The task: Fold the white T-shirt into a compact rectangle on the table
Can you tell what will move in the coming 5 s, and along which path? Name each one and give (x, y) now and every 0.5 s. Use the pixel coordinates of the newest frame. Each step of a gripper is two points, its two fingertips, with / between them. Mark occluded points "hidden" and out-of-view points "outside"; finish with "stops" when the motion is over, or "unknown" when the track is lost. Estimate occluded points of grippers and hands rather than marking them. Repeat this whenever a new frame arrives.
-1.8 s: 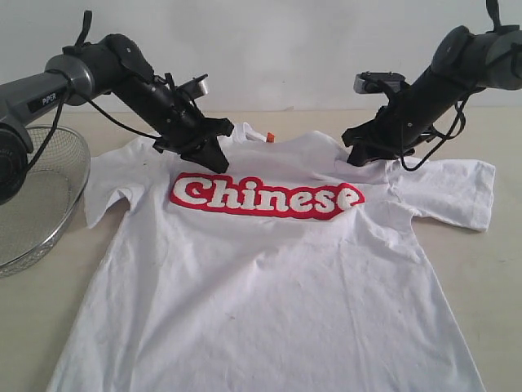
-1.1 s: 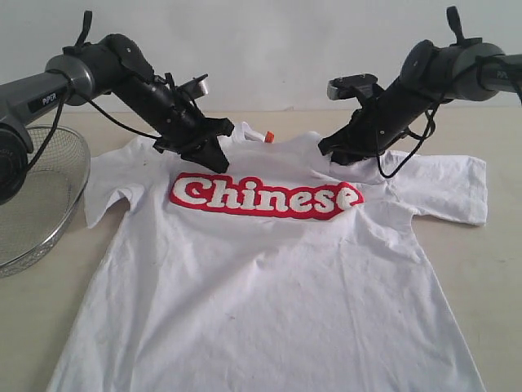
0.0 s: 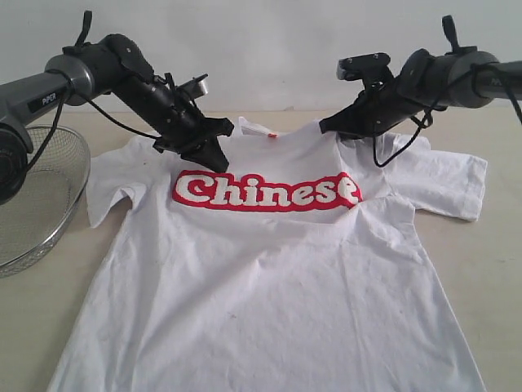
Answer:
white T-shirt: (273, 265) (273, 264) (273, 264) (273, 264) (281, 264) (290, 264) stops
robot's left gripper: (225, 170)/(227, 169) (223, 151)/(225, 150) (225, 117)/(227, 116) (225, 117)/(227, 116) (219, 120)/(221, 120) (202, 120)/(204, 120) (187, 155)/(189, 154) (187, 146)/(190, 146) (179, 166)/(181, 166) (152, 304)/(155, 304) (130, 349)/(133, 349)
robot's right gripper: (341, 132)/(350, 131) (374, 87)/(380, 88) (443, 147)/(443, 147) (454, 172)/(454, 172) (497, 176)/(497, 176) (484, 150)/(485, 150) (424, 139)/(424, 139) (388, 188)/(389, 188) (372, 286)/(373, 286) (377, 364)/(377, 364) (385, 366)/(385, 366)

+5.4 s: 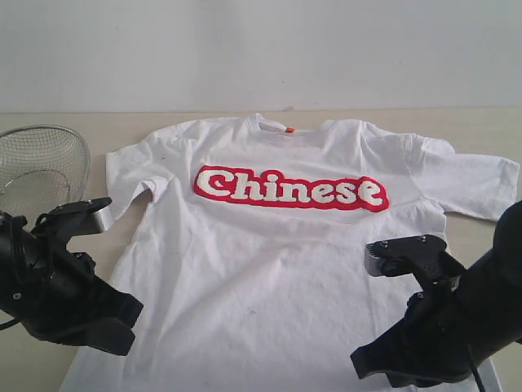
white T-shirt: (290, 264) (292, 264) (302, 264) (303, 264) (303, 264) (303, 264) (303, 264) (303, 264) (303, 264) (300, 265) (297, 266)
robot's left gripper: (130, 349)/(133, 349) (130, 349)/(133, 349) (129, 354)/(132, 354) (132, 358)/(135, 358) (150, 306)/(152, 307) (150, 304)/(153, 305) (150, 303)/(153, 303) (150, 302)/(153, 303) (151, 305)/(154, 305) stops
robot's right gripper: (387, 377)/(387, 377) (397, 386)/(397, 386) (434, 390)/(434, 390) (405, 328)/(405, 328) (497, 153)/(510, 162) (480, 168)/(505, 189) (499, 192)/outside (490, 199)/(514, 218) (489, 191)/(510, 209) (498, 196)/(498, 196) (441, 158)/(441, 158)

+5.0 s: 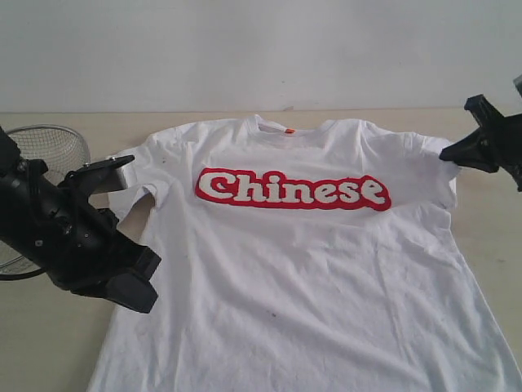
robot's right gripper: (441, 158)/(441, 158) (372, 159)/(372, 159) (346, 168)/(352, 173) (329, 179)/(353, 198) (333, 163)/(356, 179) (401, 126)/(425, 143) (421, 127)/(442, 141) (424, 135)/(439, 155) (418, 128)/(430, 149) (415, 132)/(415, 132) (413, 106)/(413, 106)

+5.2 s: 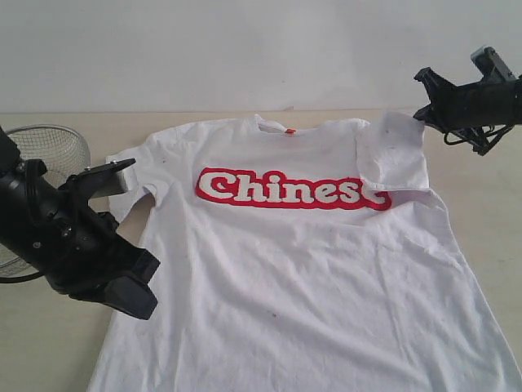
robot's left gripper: (152, 314)/(155, 315) (152, 315)/(155, 315) (152, 315)/(155, 315) (152, 317)/(155, 317) (151, 320)/(154, 321) (152, 320)/(155, 321) (152, 321)/(155, 321) (164, 283)/(167, 283) (111, 141)/(114, 139) (99, 164)/(133, 136) (147, 196)/(172, 158)
robot's right gripper: (417, 116)/(417, 116) (423, 108)/(440, 126) (424, 122)/(424, 123) (422, 155)/(422, 155) (435, 142)/(435, 142) (405, 160)/(405, 160) (413, 190)/(413, 190) (427, 134)/(427, 134) (386, 132)/(387, 132) (304, 165)/(305, 165) (312, 172)/(312, 172)

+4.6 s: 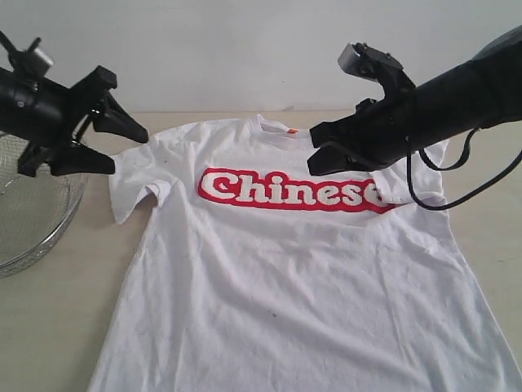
wire mesh basket: (34, 194) (34, 194) (31, 190) (29, 182) stops
robot's left gripper: (119, 171)/(151, 140) (140, 219)/(164, 179) (108, 219)/(129, 179) (103, 218)/(124, 179) (112, 230)/(134, 190) (116, 237)/(135, 198) (121, 233)/(138, 194) (128, 196)/(130, 191) (135, 152)/(137, 149) (167, 174)/(170, 172) (187, 200)/(192, 198)

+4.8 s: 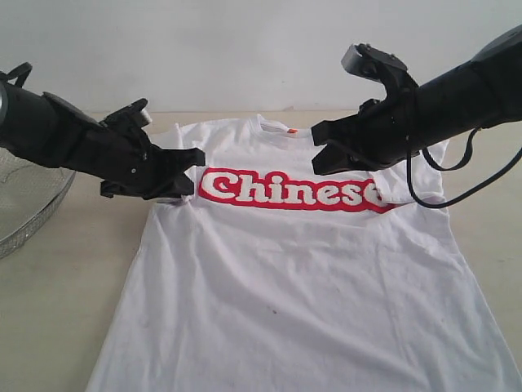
robot's left gripper: (187, 192)/(190, 191) (176, 205)/(216, 192) (144, 123)/(176, 106) (151, 172)/(180, 151) (166, 164)/(192, 141) (170, 167)/(195, 142) (180, 181)/(203, 154) (191, 146)/(193, 143) (228, 153)/(230, 151) (199, 97)/(201, 95) (159, 158)/(186, 136)

